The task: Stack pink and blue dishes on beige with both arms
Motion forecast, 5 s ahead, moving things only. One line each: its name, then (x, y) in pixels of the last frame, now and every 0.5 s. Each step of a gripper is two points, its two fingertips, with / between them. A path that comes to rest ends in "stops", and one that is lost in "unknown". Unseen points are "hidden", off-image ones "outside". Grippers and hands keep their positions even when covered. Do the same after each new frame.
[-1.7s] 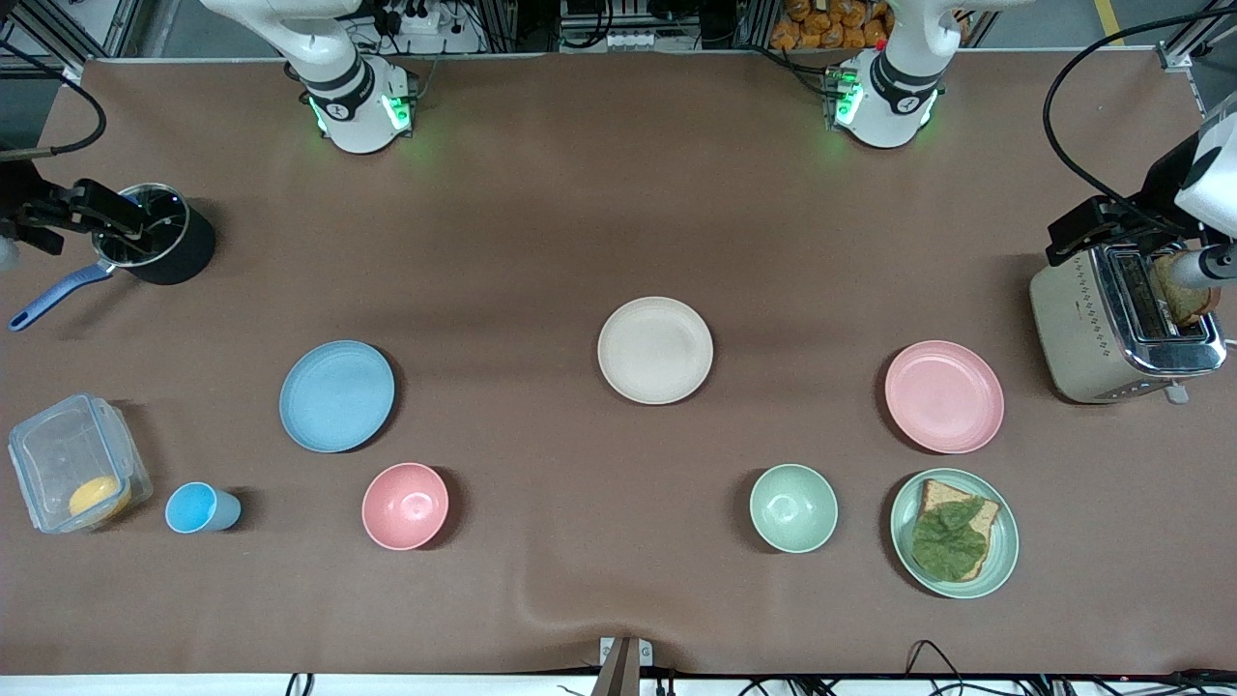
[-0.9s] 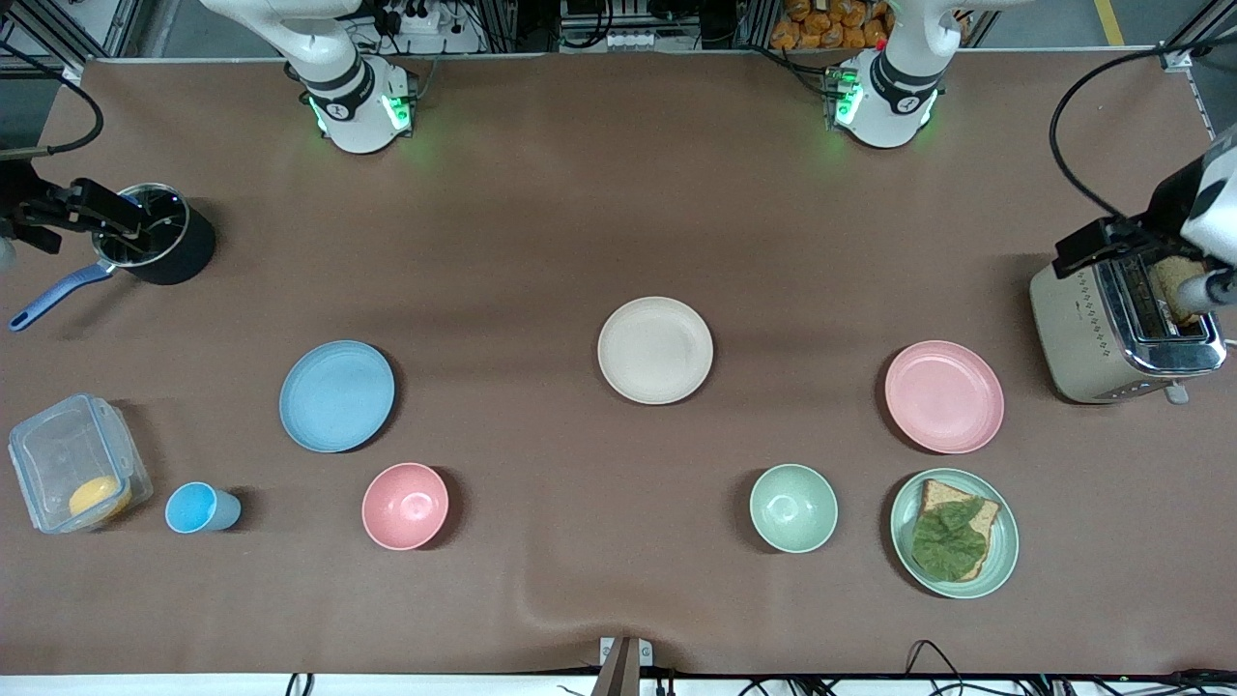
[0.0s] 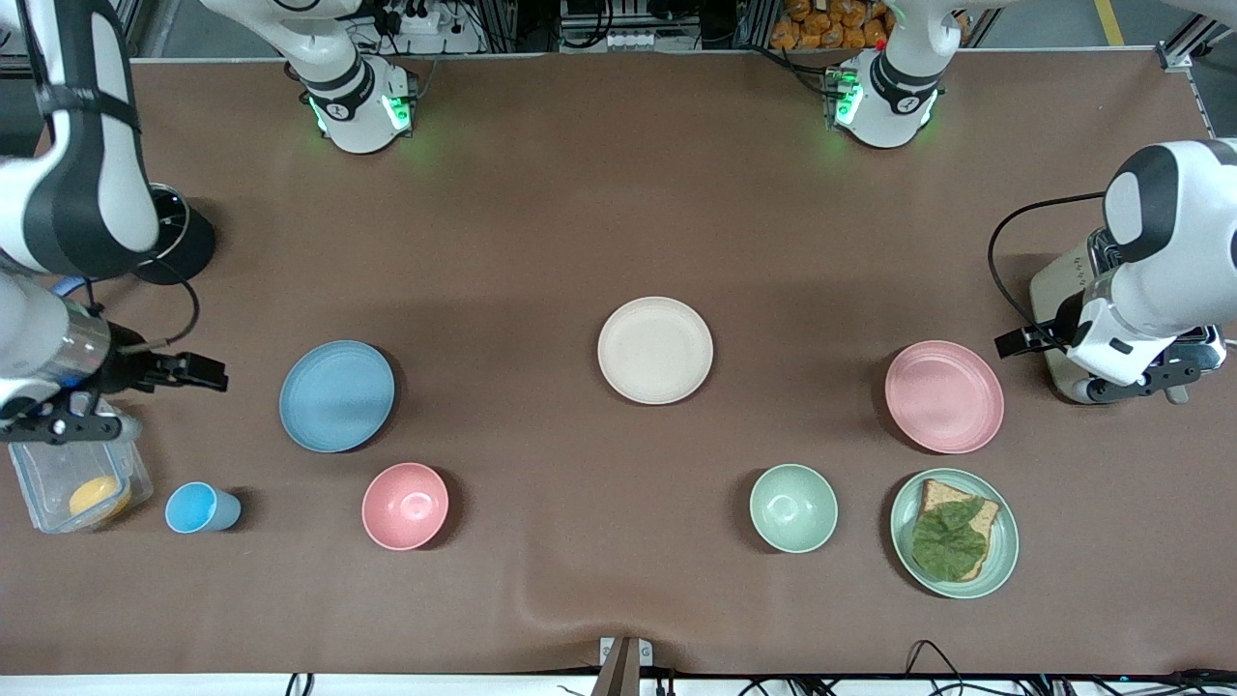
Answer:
pink plate: (943, 396) (943, 396) (943, 396) (943, 396) (945, 394) (945, 392) (889, 376) (789, 343) (692, 326) (655, 333) (659, 338)
blue plate: (336, 396) (336, 396) (336, 396) (336, 396) (341, 397) (347, 398) (325, 392) (309, 380) (318, 371) (331, 368) (332, 367)
robot's left gripper: (1004, 353)/(1064, 339) (993, 362)/(1047, 347) (981, 374)/(1029, 359) (977, 379)/(1022, 363) (979, 378)/(1014, 365) (992, 379)/(997, 377) (948, 371)/(951, 370) (844, 332)/(847, 331) (741, 316)/(744, 316) (706, 322)/(708, 322) (709, 327)/(712, 327)
robot's right gripper: (155, 385)/(221, 383) (218, 414)/(274, 415) (226, 388)/(275, 391) (258, 382)/(305, 385) (294, 389)/(314, 390) (299, 394)/(301, 394) (269, 393)/(272, 392) (239, 384)/(241, 383) (254, 377)/(257, 376) (270, 377)/(273, 376) (271, 377)/(274, 376)

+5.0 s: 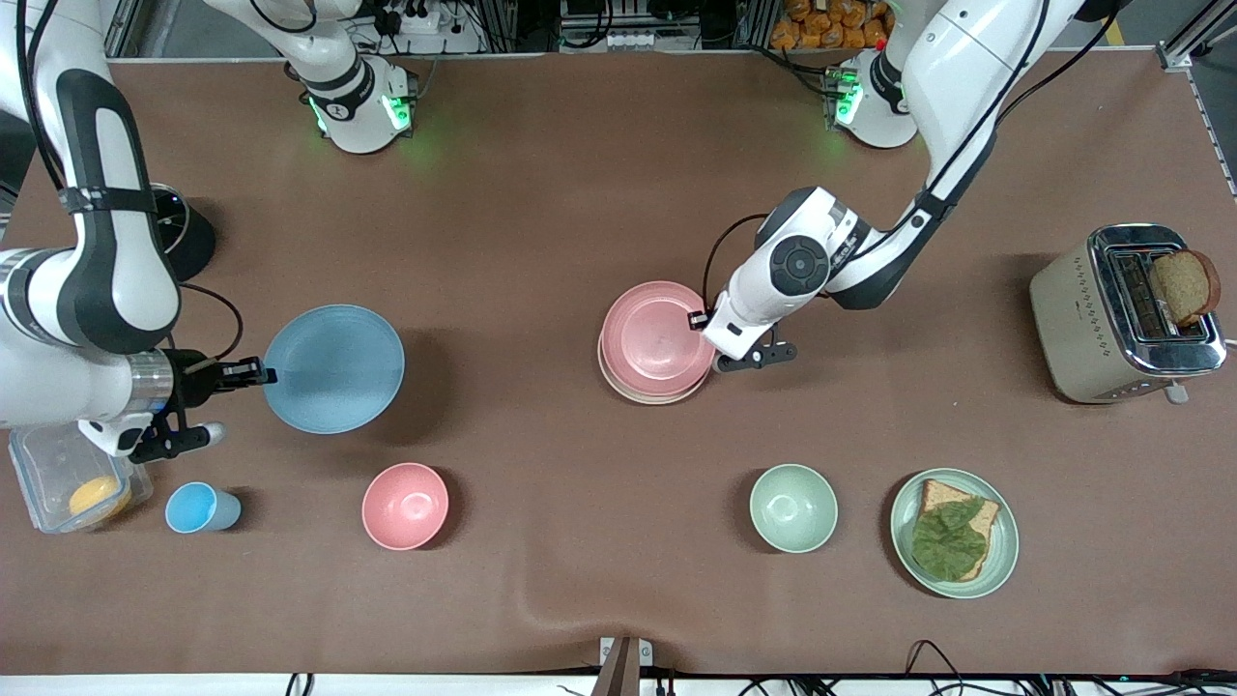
blue plate: (332, 367) (367, 368) (412, 369) (536, 365) (625, 363) (637, 357) (650, 350) stops
robot's left gripper: (709, 327)/(712, 327) (696, 343)/(717, 337) (772, 376)/(824, 355) (905, 351)/(970, 333) (977, 309)/(1049, 286) (1027, 290)/(1102, 265) (1046, 267)/(1129, 251) (1072, 262)/(1157, 245) (1069, 264)/(1154, 247) (1059, 270)/(1142, 255) (1059, 273)/(1142, 258)
robot's right gripper: (272, 377)/(274, 376) (282, 377)/(285, 376) (352, 368)/(355, 368) (477, 350)/(480, 350) (574, 338)/(577, 339) (598, 324)/(600, 324) (593, 320)/(617, 326) (489, 338)/(543, 345) (284, 369)/(343, 360) (118, 308)/(189, 290) (65, 252)/(145, 240)

